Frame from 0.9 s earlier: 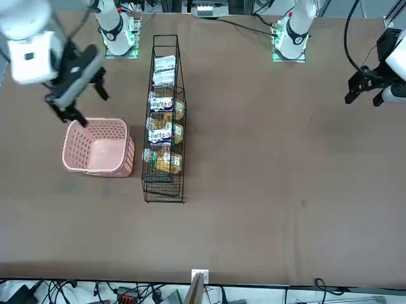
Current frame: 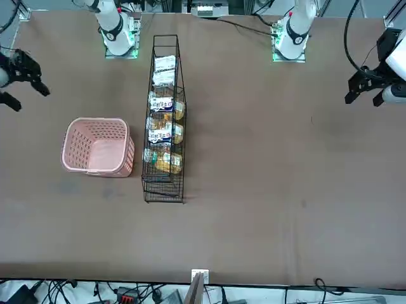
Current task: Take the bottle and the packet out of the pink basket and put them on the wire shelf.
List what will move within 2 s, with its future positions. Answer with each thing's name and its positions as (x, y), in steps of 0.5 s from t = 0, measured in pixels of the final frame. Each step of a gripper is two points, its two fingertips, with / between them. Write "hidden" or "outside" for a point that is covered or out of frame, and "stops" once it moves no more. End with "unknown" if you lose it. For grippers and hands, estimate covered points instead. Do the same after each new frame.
left gripper: (48, 94)/(19, 110) (51, 92)/(22, 99) (55, 96)/(29, 95) (59, 96)/(33, 95) (62, 97)/(36, 95)

